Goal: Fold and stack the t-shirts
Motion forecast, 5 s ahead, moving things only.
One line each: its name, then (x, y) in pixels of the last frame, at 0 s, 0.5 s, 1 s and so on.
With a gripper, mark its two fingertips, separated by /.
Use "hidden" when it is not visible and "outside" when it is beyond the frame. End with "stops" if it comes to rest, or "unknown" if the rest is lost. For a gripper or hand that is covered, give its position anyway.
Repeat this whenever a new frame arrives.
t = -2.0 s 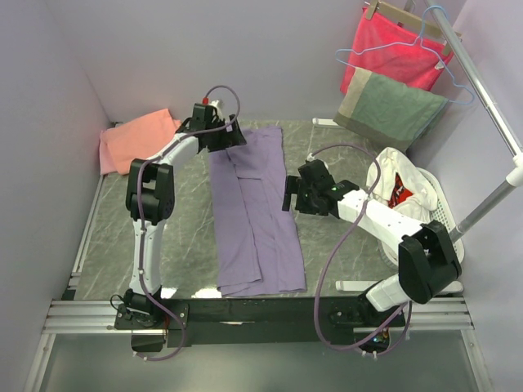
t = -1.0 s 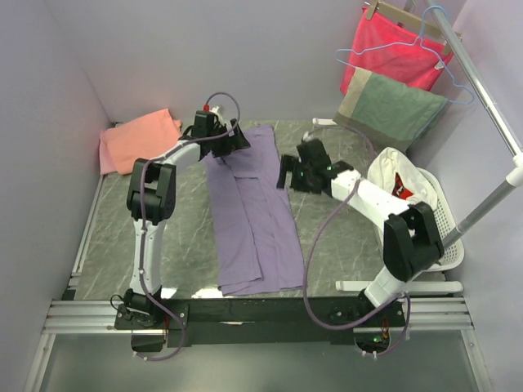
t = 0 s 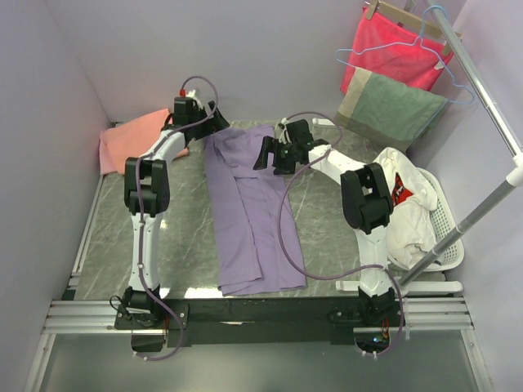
robot's left gripper: (211, 133)/(228, 126) (215, 135)/(232, 128) (226, 134)/(242, 128) (237, 135)/(252, 129) (201, 116)/(221, 108) (220, 200)/(245, 196) (204, 263)/(229, 254) (211, 292)/(236, 283) (216, 293)/(237, 283) (213, 287)/(233, 277) (225, 282)/(226, 282)
robot's right gripper: (254, 169)/(272, 173) (256, 176)/(274, 181) (257, 177)/(275, 182) (262, 182)/(282, 186) (277, 186)/(299, 188) (297, 233)/(320, 236) (294, 275)/(316, 279) (292, 277)/(312, 282) (286, 276)/(303, 280) (285, 276)/(302, 280) (297, 282)/(297, 282)

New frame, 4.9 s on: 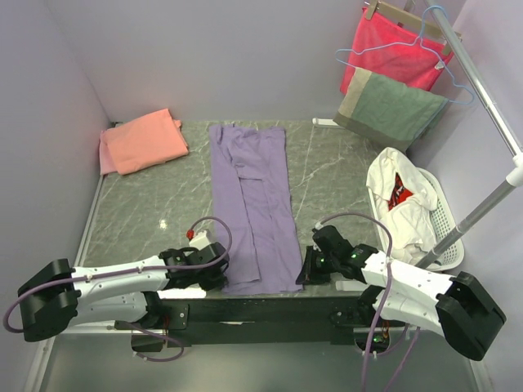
purple t-shirt: (255, 212) (254, 214) (252, 208) (250, 193) (249, 187) stops
robot's left gripper: (226, 281)/(226, 281) (223, 293)/(223, 293) (229, 265)/(229, 265) (222, 227)/(222, 227) (218, 209)/(219, 208) (208, 192)/(232, 183) (218, 210)/(241, 202) (221, 208)/(244, 200) (219, 206)/(242, 199) (216, 207)/(240, 200) (214, 204)/(238, 197)
robot's right gripper: (297, 282)/(297, 282) (299, 285)/(299, 285) (287, 260)/(287, 260) (280, 225)/(280, 225) (277, 198)/(285, 199) (272, 186)/(289, 188) (260, 211)/(277, 212) (260, 215)/(276, 216) (257, 204)/(274, 205) (266, 181)/(284, 182) (261, 196)/(277, 198)

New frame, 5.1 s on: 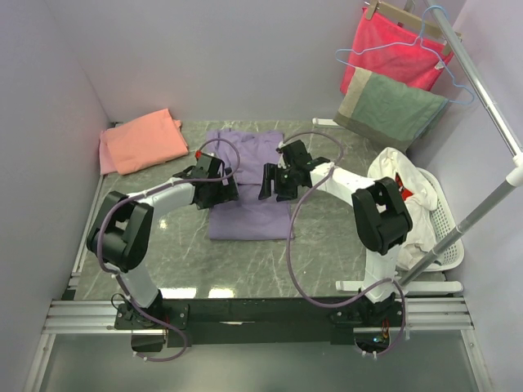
purple t-shirt: (249, 186) (249, 186) (249, 186) (249, 186) (249, 186) (249, 186) (250, 189) (255, 207) (255, 195) (255, 185) (255, 179)
robot's left gripper: (213, 205)/(237, 198) (200, 207)/(223, 198) (194, 200)/(219, 190) (197, 233)/(220, 223) (209, 237)/(222, 230) (214, 236)/(219, 234) (216, 233)/(216, 233) (218, 250)/(219, 250) (219, 225)/(219, 225) (220, 178)/(220, 178) (217, 158)/(230, 151)
robot's right gripper: (260, 198)/(276, 199) (265, 196)/(282, 198) (279, 187)/(301, 189) (288, 225)/(309, 228) (279, 226)/(296, 230) (275, 226)/(284, 230) (280, 231)/(280, 231) (286, 251)/(286, 251) (282, 229)/(282, 229) (280, 185)/(280, 185) (275, 151)/(286, 156)

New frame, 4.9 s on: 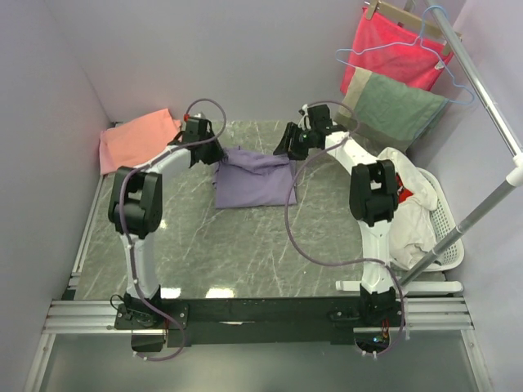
robot's left gripper: (222, 158)/(227, 155) (216, 137)/(233, 125) (238, 153)/(250, 142) (234, 143)/(247, 135) (220, 137)/(235, 130) (239, 136)/(252, 133) (237, 155)/(251, 150) (234, 152)/(250, 148) (216, 142)/(235, 139) (224, 139)/(242, 136) (216, 169)/(236, 164)
robot's right gripper: (274, 153)/(284, 158) (281, 137)/(295, 142) (263, 152)/(276, 158) (270, 148)/(284, 154) (279, 149)/(293, 156) (277, 136)/(291, 141) (267, 156)/(281, 161) (266, 174)/(280, 179) (269, 178)/(283, 182) (270, 178)/(285, 182) (288, 160)/(306, 164)

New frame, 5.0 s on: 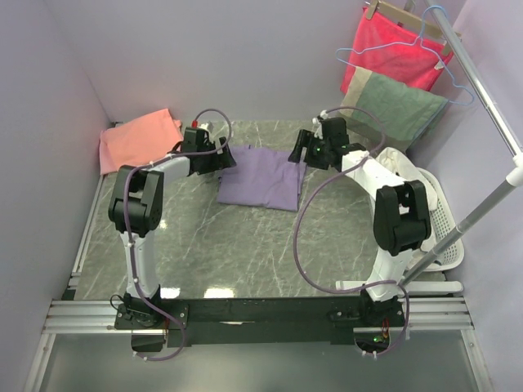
purple t-shirt: (261, 178) (261, 178) (260, 179) (258, 181) (257, 184) (259, 184) (270, 185) (223, 156) (178, 135) (157, 138) (149, 142)
robot's left gripper: (215, 170)/(236, 164) (220, 176)/(240, 170) (225, 182)/(234, 180) (223, 189)/(223, 189) (211, 188)/(229, 180) (223, 179)/(240, 173) (248, 178)/(248, 178) (219, 152)/(219, 152) (164, 104)/(164, 104) (104, 137)/(126, 128) (128, 142)/(150, 130)
robot's right gripper: (290, 159)/(308, 164) (292, 177)/(310, 183) (288, 178)/(295, 182) (294, 182)/(294, 182) (296, 177)/(305, 183) (299, 177)/(309, 183) (299, 183)/(309, 188) (300, 185)/(311, 191) (300, 184)/(310, 191) (296, 188)/(307, 195) (293, 185)/(312, 191)

